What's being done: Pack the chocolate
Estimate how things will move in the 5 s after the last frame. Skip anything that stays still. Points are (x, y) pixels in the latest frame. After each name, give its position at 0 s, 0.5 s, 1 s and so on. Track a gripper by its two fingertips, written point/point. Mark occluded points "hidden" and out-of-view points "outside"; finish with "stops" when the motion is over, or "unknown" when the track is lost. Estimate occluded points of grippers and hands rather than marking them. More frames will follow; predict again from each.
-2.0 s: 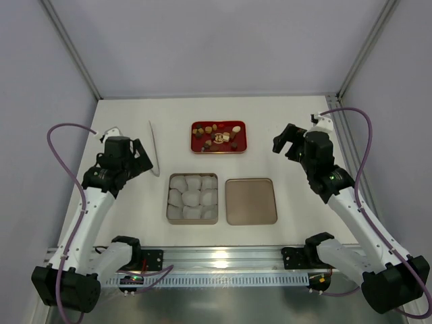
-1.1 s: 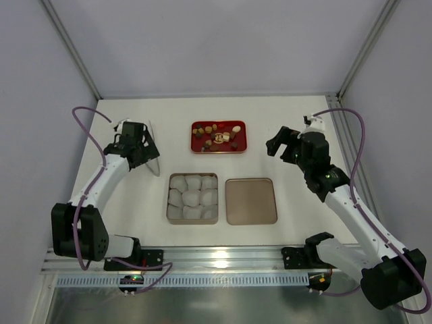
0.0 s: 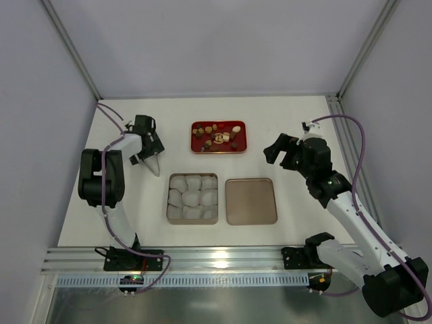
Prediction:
metal tongs: (146, 148) (146, 148) (146, 148) (146, 145) (146, 139) (145, 133) (178, 130) (203, 135) (207, 140) stops
robot's left gripper: (139, 162)/(157, 152) (140, 159)/(157, 151) (140, 161)/(157, 153) (142, 161)/(155, 155) (140, 156)/(151, 151) (139, 144)/(151, 139) (177, 135)/(189, 133) (199, 140)/(209, 140) (202, 145)/(211, 145) (205, 147)/(213, 146) (207, 146)/(213, 146)
robot's right gripper: (266, 150)/(287, 154) (265, 151)/(286, 156) (263, 153)/(284, 157) (263, 154)/(283, 159) (262, 156)/(281, 160) (261, 156)/(281, 161) (261, 157)/(281, 161) (262, 158)/(282, 163) (262, 158)/(282, 163) (262, 160)/(283, 165) (262, 162)/(283, 167)

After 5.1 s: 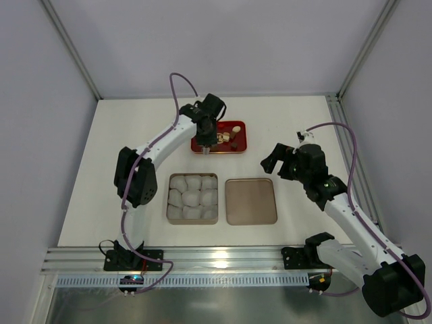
metal tongs: (209, 141) (208, 137) (198, 145) (179, 173) (170, 188) (171, 193) (175, 183) (195, 154) (216, 140) (217, 143) (217, 144)
round dark chocolate: hidden hidden hidden (180, 171) (182, 177) (184, 188) stops
robot's left gripper: (207, 146)/(213, 145) (208, 142)/(213, 142) (195, 145)/(200, 144) (174, 176)/(179, 176) (165, 197)/(170, 196) (166, 197)/(173, 196) (168, 188)/(177, 187) (193, 155)/(202, 154) (211, 143)/(220, 144) (212, 146)/(221, 146) (213, 148)/(221, 148)

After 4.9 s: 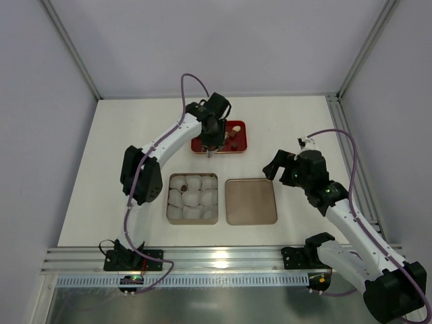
metal tongs: (217, 144) (218, 144) (217, 140) (211, 136) (194, 154) (183, 174) (179, 185) (181, 189) (182, 183) (203, 154) (217, 146)
square white chocolate: (226, 138) (225, 137) (225, 134) (220, 127) (207, 145) (196, 164) (193, 176) (193, 184) stops
robot's left gripper: (212, 148)/(221, 148) (214, 147)/(221, 147) (214, 144)/(219, 144) (208, 139)/(214, 139) (190, 158)/(196, 159) (178, 178)/(185, 179) (175, 190)/(181, 190) (174, 193)/(182, 194) (175, 189)/(184, 190) (197, 155)/(206, 155) (215, 149)/(224, 150)

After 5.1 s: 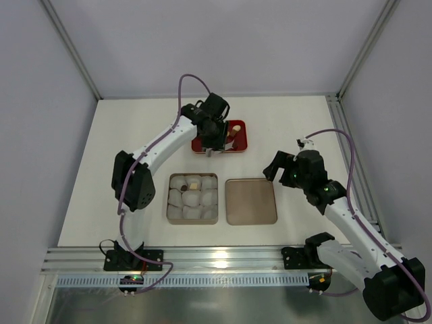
metal tongs: (220, 146) (225, 146) (225, 144) (223, 142) (214, 146) (198, 165) (192, 181) (194, 186) (194, 187) (195, 185) (205, 157)
square dark chocolate: (235, 144) (235, 144) (233, 141) (232, 137) (226, 137) (213, 153) (207, 171) (209, 179) (209, 182) stops
robot's left gripper: (216, 150)/(224, 151) (221, 150)/(230, 151) (221, 150)/(227, 151) (222, 145)/(227, 147) (213, 147)/(219, 148) (189, 168)/(195, 170) (186, 189)/(191, 190) (190, 191)/(196, 192) (189, 191)/(197, 193) (187, 189)/(196, 191) (196, 160)/(206, 162)

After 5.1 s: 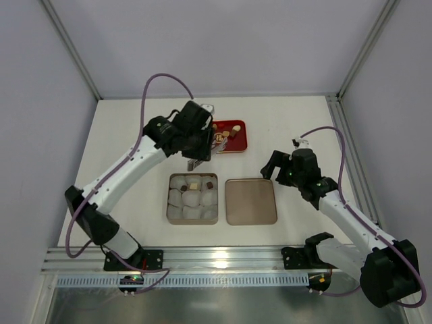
metal tongs: (207, 153) (222, 139) (227, 137) (227, 138) (227, 137) (227, 137) (226, 138) (226, 135) (216, 139) (188, 167) (165, 197)
oblong brown chocolate: (234, 133) (234, 133) hidden hidden hidden hidden hidden hidden (227, 130) (201, 154) (178, 183)
robot's left gripper: (200, 156)/(210, 157) (216, 142)/(224, 144) (222, 139)/(230, 142) (221, 140)/(229, 143) (221, 138)/(229, 141) (221, 139)/(228, 142) (222, 140)/(227, 142) (222, 139)/(226, 141) (218, 138)/(223, 139) (184, 166)/(189, 167) (160, 201)/(166, 202)

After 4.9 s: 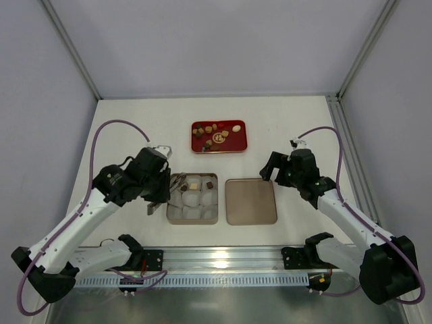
metal tongs: (167, 194) (161, 204) (162, 207) (163, 207) (164, 202) (177, 175) (205, 138) (218, 136) (220, 137) stops
oblong brown chocolate: (180, 180) (174, 192) (174, 195) (176, 198) stops
robot's left gripper: (164, 196)/(169, 197) (157, 209)/(162, 209) (159, 211)/(164, 211) (159, 210)/(165, 211) (158, 208)/(165, 209) (171, 178)/(179, 179) (200, 140)/(208, 142) (213, 140)/(221, 142) stops

